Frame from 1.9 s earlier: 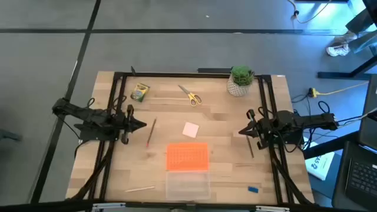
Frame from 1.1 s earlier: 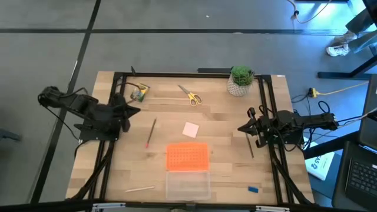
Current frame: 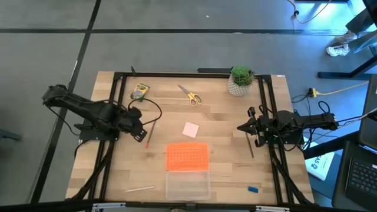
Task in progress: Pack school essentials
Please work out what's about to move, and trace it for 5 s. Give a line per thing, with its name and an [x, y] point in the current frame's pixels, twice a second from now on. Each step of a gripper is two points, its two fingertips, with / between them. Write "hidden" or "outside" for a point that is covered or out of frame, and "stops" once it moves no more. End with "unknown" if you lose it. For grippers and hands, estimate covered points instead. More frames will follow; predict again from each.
dark pencil with red eraser cap: [151, 133] [151, 133] [151, 133] [151, 133] [151, 133] [151, 133] [155, 134] [155, 135] [165, 148] [175, 161] [184, 174]
robot's left gripper: [137, 128]/[140, 131] [139, 135]/[142, 137] [142, 141]/[145, 144] [144, 144]/[147, 146] [145, 143]/[148, 146] [145, 144]/[148, 147] [147, 145]/[148, 146] [147, 144]/[147, 144] [151, 145]/[151, 145] [162, 160]/[162, 160] [170, 175]/[170, 175]
robot's right gripper: [237, 128]/[237, 128] [239, 124]/[239, 124] [235, 123]/[235, 123] [233, 126]/[233, 125] [233, 126]/[233, 126] [230, 128]/[230, 127] [229, 128]/[229, 128] [230, 128]/[230, 128] [231, 130]/[231, 130] [231, 130]/[231, 130] [234, 139]/[234, 138]

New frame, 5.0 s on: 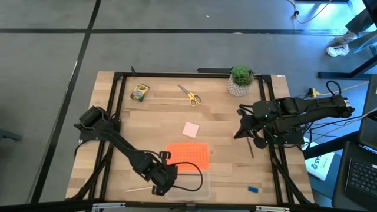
dark pencil with red eraser cap: [184, 174] [186, 178] [187, 183] [187, 178] stops
robot's left gripper: [170, 175]/[170, 175] [172, 177]/[172, 178] [173, 183]/[173, 183] [173, 180]/[173, 180] [175, 176]/[175, 179] [175, 176]/[174, 180] [176, 172]/[176, 177] [168, 144]/[168, 148] [156, 118]/[158, 123] [151, 111]/[153, 115] [148, 101]/[150, 105]
robot's right gripper: [234, 139]/[234, 138] [234, 139]/[234, 139] [234, 139]/[234, 138] [234, 139]/[234, 138] [234, 139]/[234, 138] [234, 139]/[234, 138] [234, 139]/[234, 138] [233, 135]/[233, 135] [224, 119]/[224, 118] [212, 106]/[212, 106] [206, 99]/[206, 98]

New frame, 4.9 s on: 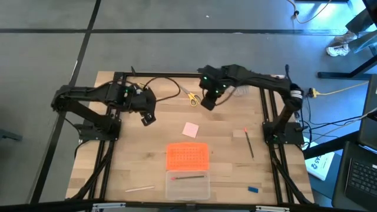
robot's right gripper: [207, 100]/[207, 99] [204, 100]/[204, 100] [202, 100]/[202, 97] [202, 104]/[201, 98] [199, 105]/[199, 99] [199, 104]/[199, 99] [200, 106]/[200, 101] [201, 107]/[201, 102] stops

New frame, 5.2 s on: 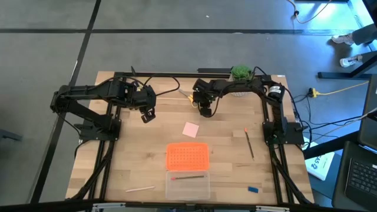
yellow-handled scissors: [191, 98] [190, 100] [191, 103] [191, 103] [190, 104] [189, 107] stops
robot's right gripper: [201, 105]/[201, 103] [200, 105]/[200, 103] [201, 109]/[201, 108] [201, 109]/[201, 107] [201, 111]/[201, 107] [202, 110]/[202, 109] [201, 108]/[201, 108] [201, 107]/[201, 107] [200, 114]/[200, 112] stops

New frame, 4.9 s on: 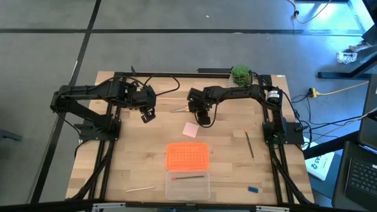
yellow-handled scissors: [188, 109] [188, 109] [188, 109] [189, 109] [189, 109] [186, 111] [182, 117] [184, 136] [187, 155] [186, 170] [185, 178]
robot's left gripper: [148, 101]/[150, 105] [148, 101]/[150, 105] [148, 101]/[150, 105] [148, 101]/[150, 105] [148, 101]/[150, 105] [148, 101]/[150, 105] [149, 108]/[151, 112] [147, 121]/[148, 126] [147, 133]/[147, 138] [150, 149]/[150, 153] [153, 152]/[152, 157]
robot's right gripper: [198, 115]/[198, 111] [198, 117]/[198, 113] [198, 116]/[198, 115] [198, 115]/[198, 114] [200, 115]/[200, 114] [196, 117]/[196, 116] [194, 124]/[194, 123] [195, 142]/[194, 141] [199, 163]/[199, 162] [199, 181]/[199, 180] [197, 190]/[197, 189]

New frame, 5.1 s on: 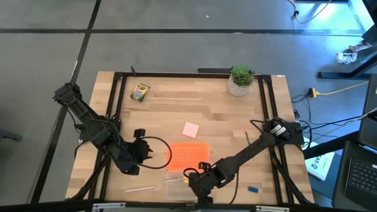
robot's left gripper: [153, 152]/[152, 157] [152, 154]/[151, 159] [150, 158]/[149, 163] [150, 158]/[149, 163] [150, 158]/[149, 163] [150, 158]/[149, 163] [154, 152]/[154, 157] [161, 137]/[162, 141] [167, 121]/[166, 125] [171, 120]/[169, 124] [171, 116]/[170, 120]
robot's right gripper: [197, 190]/[197, 189] [200, 193]/[200, 192] [200, 192]/[200, 191] [200, 192]/[200, 190] [200, 193]/[200, 188] [198, 191]/[198, 185] [198, 174]/[199, 169] [202, 142]/[204, 137] [197, 124]/[198, 119] [199, 121]/[200, 116] [198, 121]/[200, 116]

